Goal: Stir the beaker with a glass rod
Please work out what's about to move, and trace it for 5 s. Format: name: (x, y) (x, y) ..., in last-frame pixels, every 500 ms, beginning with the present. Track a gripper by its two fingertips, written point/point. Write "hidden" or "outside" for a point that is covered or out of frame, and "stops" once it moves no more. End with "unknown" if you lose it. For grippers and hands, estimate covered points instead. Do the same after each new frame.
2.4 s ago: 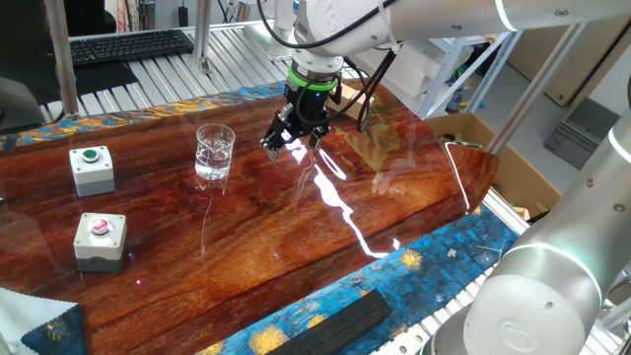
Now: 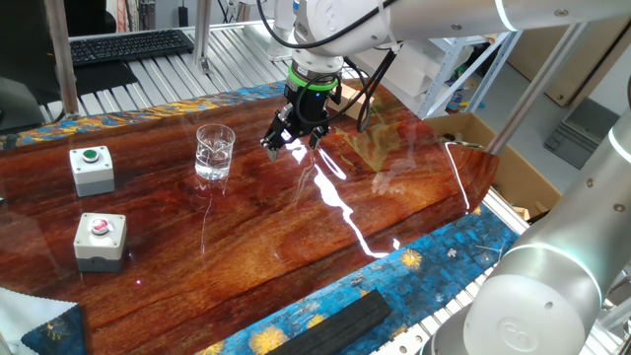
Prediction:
gripper: (269, 160)/(308, 149) (270, 160)/(307, 151) (278, 160)/(297, 158) (285, 160)/(288, 160) (281, 160)/(281, 160) (275, 161)/(275, 161) (269, 162)/(269, 162) (259, 165)/(259, 165) (247, 166)/(247, 166) stops

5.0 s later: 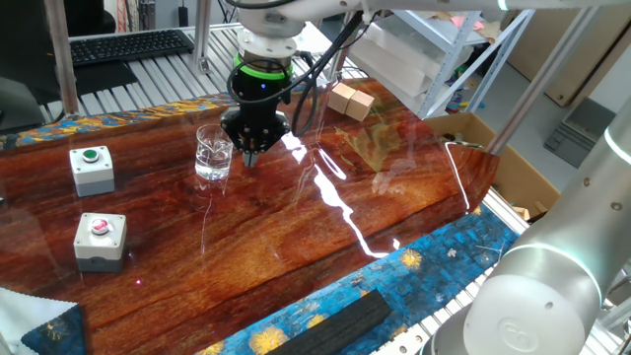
gripper: (244, 165)/(244, 165) (245, 166)/(245, 166) (246, 166)/(246, 166) (245, 166)/(245, 166) (241, 163)/(241, 163) (234, 160)/(243, 161) (233, 160)/(243, 160) (233, 160)/(243, 161) (233, 160)/(243, 161) (227, 159)/(238, 160) (209, 152)/(219, 154)

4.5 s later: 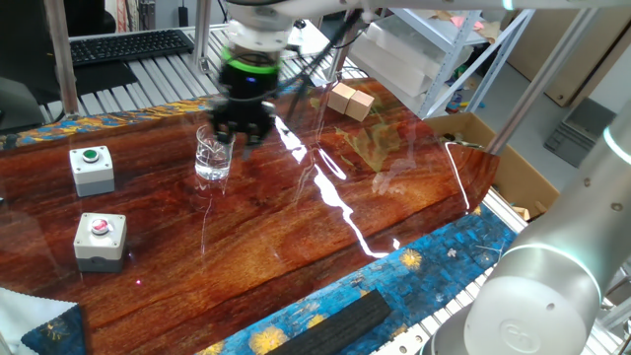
gripper: (218, 157)/(228, 159) (212, 153)/(222, 155) (208, 151)/(218, 153) (203, 147)/(214, 149) (205, 142)/(215, 144) (202, 139)/(222, 142) (206, 137)/(217, 139) stops

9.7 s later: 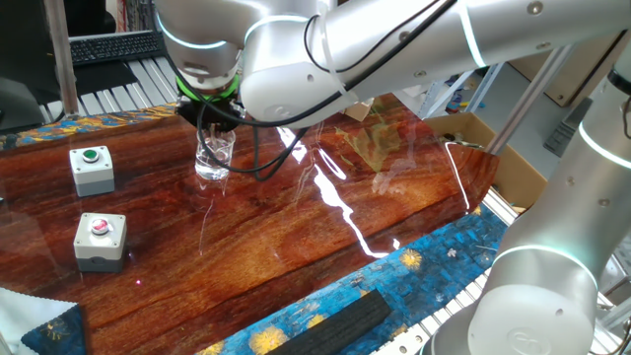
clear glass rod: (214, 144) (216, 140) (217, 136) (220, 131) (223, 124) (224, 121) (226, 117) (227, 113) (230, 111) (231, 108) (232, 104)
gripper: (209, 133)/(212, 133) (211, 127)/(214, 128) (214, 121)/(217, 122) (218, 114)/(221, 114) (220, 109)/(224, 110) (222, 104)/(225, 105) (224, 101)/(227, 101) (226, 98)/(230, 98) (228, 94)/(231, 95) (229, 87)/(232, 88) (230, 86)/(234, 86)

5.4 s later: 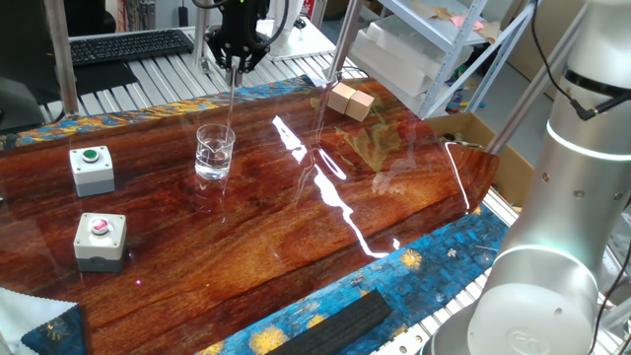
clear glass rod: (231, 103) (224, 106) (221, 107) (218, 107) (215, 106) (218, 106) (224, 106) (231, 106) (221, 112) (207, 112) (205, 110)
gripper: (228, 86)/(232, 86) (222, 91)/(225, 92) (218, 92)/(222, 93) (215, 94)/(219, 95) (211, 89)/(214, 90) (215, 90)/(218, 91) (227, 87)/(230, 87) (228, 92)/(231, 93) (216, 98)/(219, 99) (201, 94)/(205, 95) (206, 94)/(209, 95)

